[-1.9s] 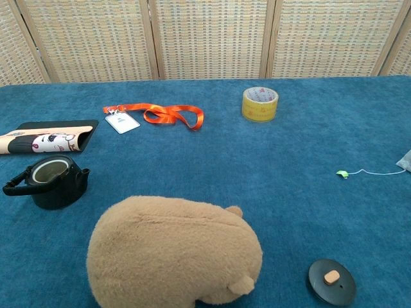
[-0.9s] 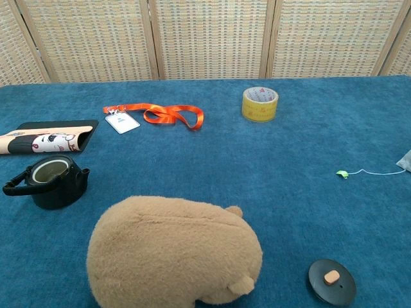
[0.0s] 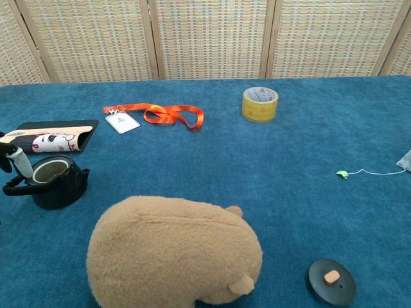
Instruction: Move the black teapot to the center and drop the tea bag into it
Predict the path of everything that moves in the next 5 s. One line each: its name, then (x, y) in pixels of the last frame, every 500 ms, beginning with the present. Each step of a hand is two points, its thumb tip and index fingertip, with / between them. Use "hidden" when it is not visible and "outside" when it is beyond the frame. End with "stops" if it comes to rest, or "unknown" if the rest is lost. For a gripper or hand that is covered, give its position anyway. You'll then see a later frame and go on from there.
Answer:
black teapot: (54, 182) (54, 182) (55, 183) (55, 185) (56, 185) (55, 189) (51, 194) (39, 201) (41, 172) (64, 146) (125, 123)
left robot hand: (0, 223)/(30, 175) (9, 228)/(39, 182) (12, 237)/(42, 191) (8, 247)/(35, 203) (10, 248)/(36, 205) (15, 245)/(19, 216) (28, 222)/(7, 196) (40, 200)/(1, 172) (47, 169)/(3, 137) (73, 142)/(33, 109) (136, 118)/(105, 81)

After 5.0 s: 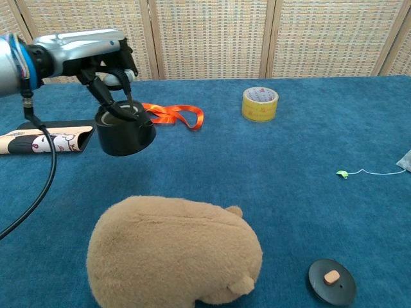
black teapot: (125, 123) (179, 119) (217, 133) (242, 149) (244, 168) (246, 172) stops
left robot hand: (136, 118)/(105, 81) (187, 119)/(164, 80) (227, 135)/(210, 97) (255, 153)/(242, 115) (249, 169)/(244, 135) (244, 175)/(249, 151) (246, 170)/(273, 122) (242, 157)/(282, 92) (209, 131)/(244, 59) (107, 121)/(139, 40) outside

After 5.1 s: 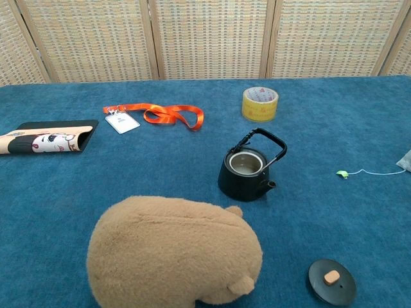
right robot hand: outside outside (410, 125)/(372, 69) (390, 135)/(347, 87) (367, 149)/(326, 123) (367, 161)/(334, 152) (373, 169)/(343, 162) (371, 174)/(343, 168) (372, 184)/(344, 178) (386, 193)/(357, 189) (393, 187)/(365, 182)

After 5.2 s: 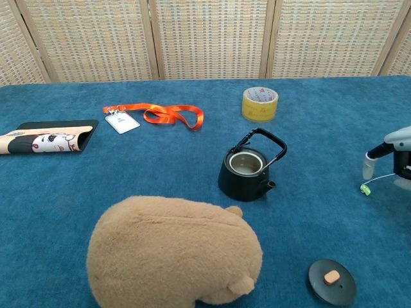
right robot hand: (396, 182)/(367, 178) (389, 184)/(358, 175) (394, 198)/(363, 188) (399, 195)/(375, 190) (396, 196)/(369, 178) (386, 200)/(366, 184) (380, 198)/(366, 186) (380, 201)/(368, 190) (381, 204)/(370, 193) (381, 207)/(373, 197) (381, 206)/(375, 200)

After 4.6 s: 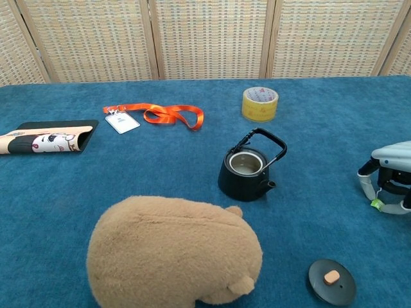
tea bag with string and green tag: (405, 166) (405, 166) (405, 166) (405, 166) (402, 165) (353, 167) (324, 162) (307, 150) (286, 144) (262, 145) (257, 154)
right robot hand: (381, 207)/(373, 198) (381, 206)/(375, 200) (380, 205)/(376, 201) (377, 193)/(374, 191) (369, 147)/(365, 144) (363, 115)/(359, 113) (353, 86)/(349, 84) (332, 64)/(328, 62) (301, 49)/(297, 47) (278, 55)/(274, 53) (269, 74)/(265, 73)

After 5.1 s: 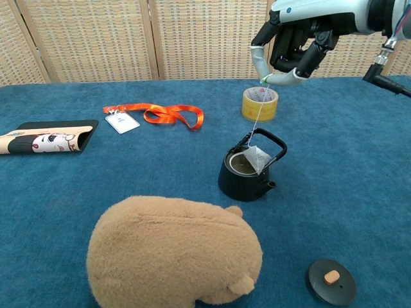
tea bag with string and green tag: (257, 157) (256, 159) (254, 160) (251, 162) (247, 164) (247, 164) (247, 164) (247, 164) (247, 165) stops
right robot hand: (268, 79)/(265, 78) (259, 81)/(256, 80) (289, 103)/(285, 101) (310, 118)/(298, 114) (314, 120)/(287, 110) (311, 126)/(277, 114) (301, 139)/(271, 137) (282, 149)/(253, 149) (269, 161)/(242, 160) (270, 168)/(246, 167) (272, 169)/(247, 169)

